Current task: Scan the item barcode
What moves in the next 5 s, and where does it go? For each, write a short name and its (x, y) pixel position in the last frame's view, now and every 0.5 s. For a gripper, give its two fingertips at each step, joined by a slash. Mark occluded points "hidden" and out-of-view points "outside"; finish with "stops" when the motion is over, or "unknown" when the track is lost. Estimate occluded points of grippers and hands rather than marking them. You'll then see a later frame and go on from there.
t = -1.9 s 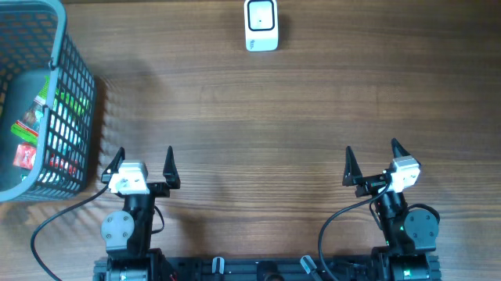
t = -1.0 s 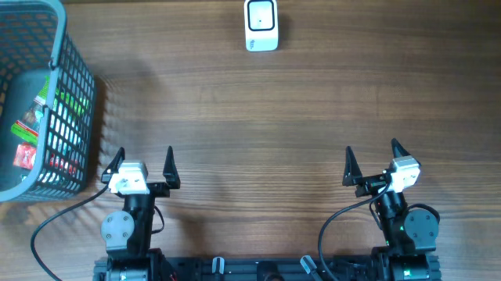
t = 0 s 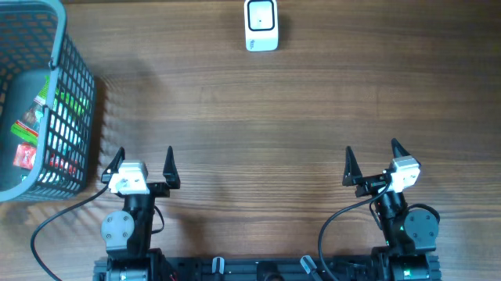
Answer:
teal wipes packet: (64, 137) (64, 137) (64, 137) (64, 137) (64, 137) (64, 137) (19, 100) (99, 71) (233, 107) (267, 116) (274, 114)
robot's left gripper: (125, 148)/(168, 147) (142, 153)/(181, 156) (119, 110)/(168, 110) outside/(29, 47) (13, 122)/(46, 92) (54, 140)/(74, 122) (2, 96)/(15, 83) (77, 61)/(92, 51) (243, 102)/(259, 99) (275, 111)/(294, 108) (255, 99)/(281, 94)

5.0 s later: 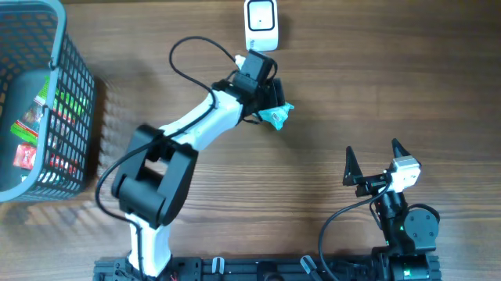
teal wipes packet: (274, 114) (297, 133) (302, 140) stops
green snack bag: (47, 114) (47, 114) (47, 114) (47, 114) (47, 114) (47, 114) (47, 114) (86, 93) (125, 73) (166, 90) (208, 117)
robot's left gripper: (255, 99)/(281, 94) (277, 114)/(295, 116) (286, 120)/(313, 130) (21, 35)/(62, 2) outside/(4, 113) (32, 133)/(64, 112) (49, 124)/(63, 118) (30, 97)/(31, 97) (80, 73)/(80, 72) (230, 138)/(232, 138) (232, 143)/(267, 142)

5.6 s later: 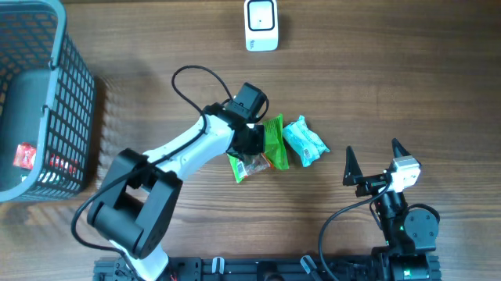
small red and white packet: (27, 157) (27, 157) (27, 157) (27, 157) hidden hidden hidden hidden (42, 123) (76, 84) (76, 84)
robot's left gripper: (252, 147)/(257, 147) (172, 73)/(213, 63) outside (22, 186)/(27, 146) (38, 190)/(41, 153) (44, 187)/(48, 150) (50, 186)/(58, 150) (48, 184)/(55, 156) (52, 175)/(54, 165) outside/(2, 108) (30, 162)/(41, 123)

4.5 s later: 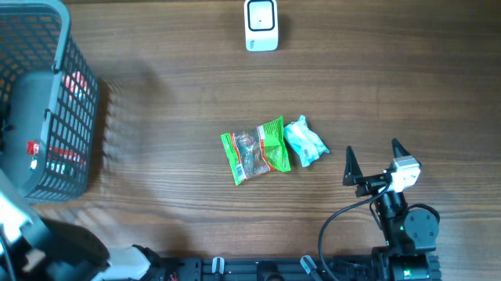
red Nescafe stick sachet: (56, 153) (56, 153) (56, 153) (53, 144) (133, 126) (199, 115) (209, 131) (220, 147) (226, 156) stops
green and white gum pack: (52, 167) (52, 167) (52, 167) (50, 151) (127, 139) (189, 132) (196, 145) (203, 157) (204, 165) (197, 167) (196, 167)
robot's left gripper: outside/(2, 108) (30, 162)/(41, 123) (56, 177)/(68, 145) (46, 155)/(49, 145) (47, 84)/(53, 73) (210, 135)/(220, 132) (203, 157)/(235, 149) (218, 149)/(225, 147) (207, 165)/(213, 163) (190, 157)/(207, 151) (194, 162)/(207, 157)

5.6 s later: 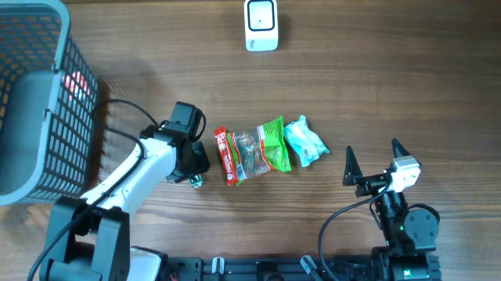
green and white gum pack: (194, 168) (193, 169) (194, 165) (197, 154) stops
small red and white packet: (76, 84) (76, 84) (76, 84) (76, 84) (76, 84) (76, 84) (76, 84) (75, 84) (73, 83) (71, 84) (59, 80)
robot's left gripper: (189, 172)/(202, 167) (188, 174)/(197, 171) (187, 171)/(195, 169) (196, 156)/(205, 155) (185, 136)/(213, 133) (25, 21)/outside outside/(28, 48) (45, 99)/(71, 76) (63, 105)/(80, 91) (62, 102)/(76, 89) (67, 98)/(67, 98)

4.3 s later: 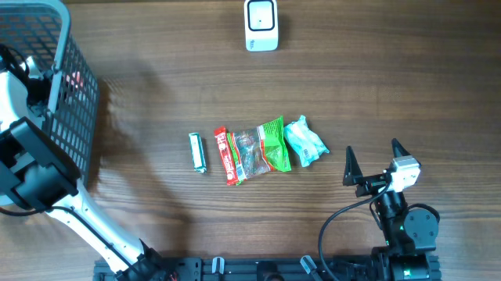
small red and white packet: (72, 83) (69, 85) (43, 72) (135, 82) (209, 90) (208, 94) (194, 116) (190, 127) (193, 129) (197, 130) (200, 131)
robot's left gripper: (63, 102)/(77, 90) (65, 100)/(71, 95) (41, 85)/(42, 85) (57, 69)/(58, 69) (209, 95)/(209, 95) (201, 93)/(201, 93) (183, 128)/(184, 128) (179, 136)/(181, 135) (180, 136)/(187, 133) (178, 153)/(210, 139) (171, 128)/(205, 114)

